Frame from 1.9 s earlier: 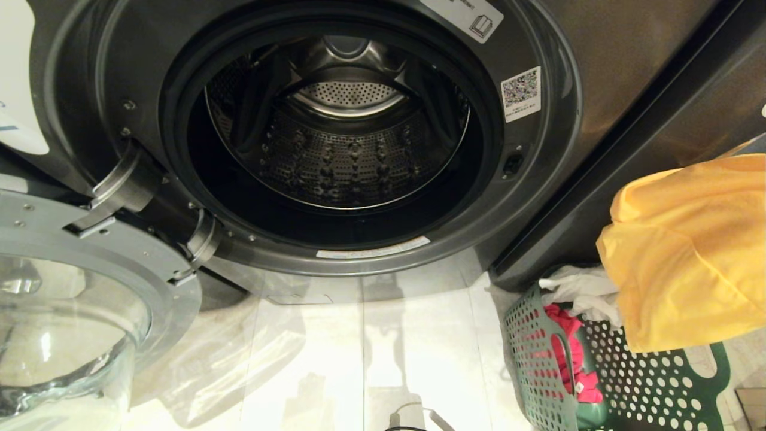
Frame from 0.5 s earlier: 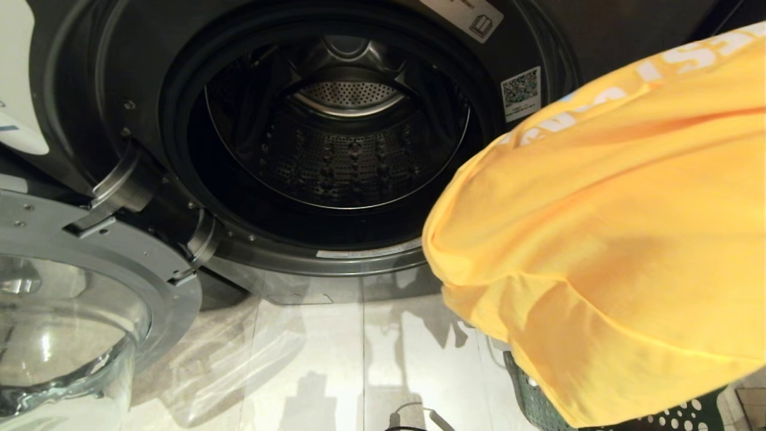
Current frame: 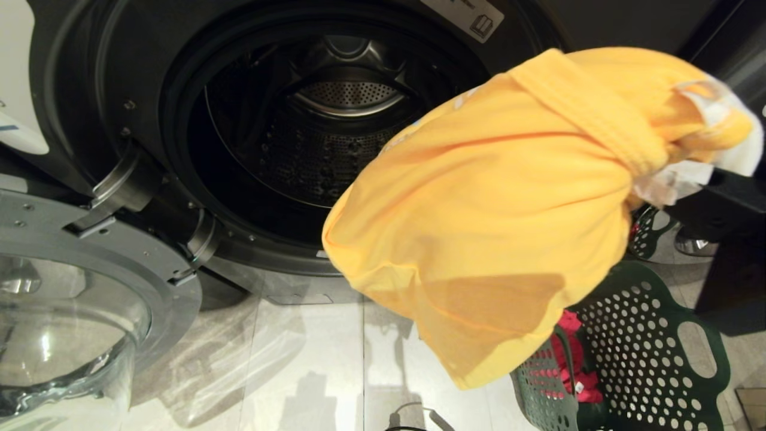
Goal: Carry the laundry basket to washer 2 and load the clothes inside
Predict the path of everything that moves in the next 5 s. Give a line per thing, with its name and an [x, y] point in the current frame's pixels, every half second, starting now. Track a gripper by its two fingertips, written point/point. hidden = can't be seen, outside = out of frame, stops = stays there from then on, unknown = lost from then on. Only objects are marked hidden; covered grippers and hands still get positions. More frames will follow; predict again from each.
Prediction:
yellow T-shirt: [518, 198] [389, 218] [332, 190] [320, 154] [337, 136] [348, 155] [355, 176] [359, 180] stops
white printed T-shirt: [580, 221] [460, 221] [397, 221] [370, 224] [366, 231] [365, 238] [365, 248] stops
robot's right gripper: [594, 132]/[604, 118] [442, 178]/[452, 168] [357, 135]/[367, 129] [357, 108]/[367, 105] [372, 88]/[381, 85] [377, 105]/[390, 100] [362, 108]/[407, 92] [344, 204]/[395, 179] [369, 290]/[432, 265] [377, 325]/[441, 314] [369, 303]/[424, 297]

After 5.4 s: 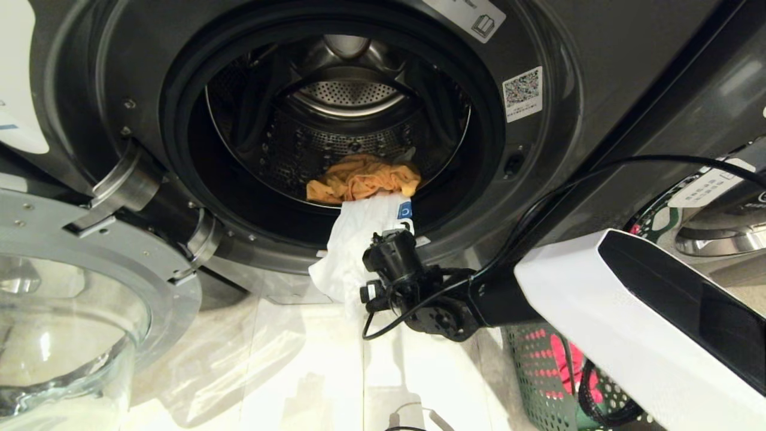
white printed T-shirt: [365, 251] [365, 251] [365, 251] [365, 251] [364, 250] [363, 244] [361, 235] [360, 224] [361, 216] [360, 217] [357, 228]
robot's right gripper: [364, 285]/[414, 278] [362, 279]/[408, 271] [371, 281]/[399, 276] [386, 281]/[389, 280] [377, 263]/[380, 262] [361, 195]/[365, 194] [346, 143]/[350, 142] [334, 107]/[338, 105] [336, 86]/[340, 83] [344, 111]/[347, 109] [361, 136]/[378, 129]

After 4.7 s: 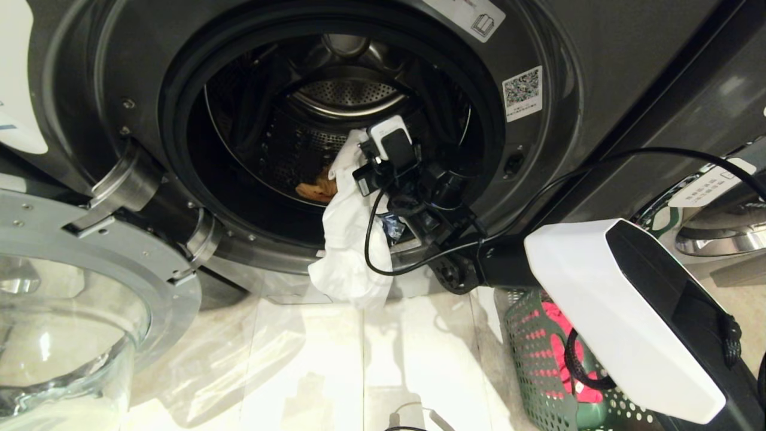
robot's right gripper: [359, 130]/[363, 129] [356, 158]/[385, 143] [347, 186]/[391, 167] [350, 288]/[405, 262] [345, 307]/[399, 285] [347, 297]/[396, 280] [352, 310]/[398, 295] [347, 294]/[391, 283] [350, 287]/[393, 277] [347, 282]/[390, 273] [359, 278]/[378, 274]

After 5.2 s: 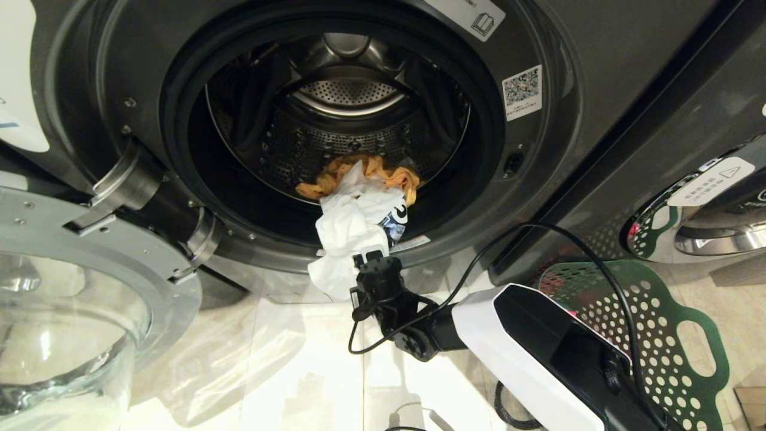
white printed T-shirt: [358, 235] [356, 215] [355, 195] [353, 177] [357, 175] [355, 189] [353, 197] stops
robot's right gripper: [367, 275]/[370, 275] [369, 272]/[372, 272] [361, 211]/[365, 211] [368, 154]/[372, 153] [366, 151]/[378, 148] [355, 172]/[392, 161] [374, 204]/[417, 198] [374, 194]/[427, 185] [358, 225]/[420, 208] [453, 350]/[510, 307] [619, 422]/[696, 386]

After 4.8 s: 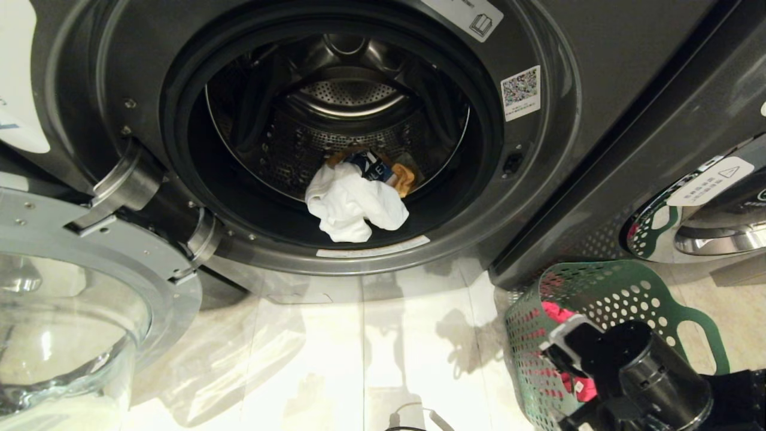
robot's right gripper: [551, 404]/[613, 357] outside outside [636, 398]/[696, 392] [606, 384]/[646, 369] [581, 377]/[612, 359] [554, 351]/[588, 342] [540, 336]/[574, 327] [528, 328]/[564, 322] [533, 333]/[558, 330] [552, 341]/[555, 341]

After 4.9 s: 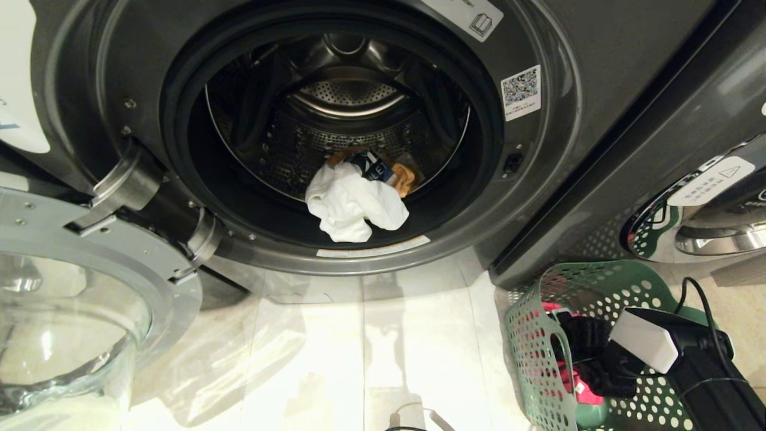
yellow T-shirt: [370, 175] [370, 175] [370, 175] [370, 175] [370, 175] [370, 175] [370, 175] [370, 175] [370, 175] [370, 175] [407, 174]
white printed T-shirt: [354, 198] [354, 198] [354, 198] [354, 198] [354, 198] [354, 198] [354, 198] [354, 198] [354, 198] [354, 198] [390, 196]
red garment: [567, 358] [571, 364] [577, 368] [613, 357] [659, 286] [670, 220] [675, 206] [648, 196] [616, 219] [620, 244] [631, 254]
robot's right gripper: [551, 337]/[554, 337] [560, 358]/[563, 357] [595, 353]/[599, 353] [661, 357]/[667, 356] [729, 259]/[737, 258] outside outside outside [646, 207]/[653, 195] [650, 246]/[656, 233] [677, 251]/[683, 238]

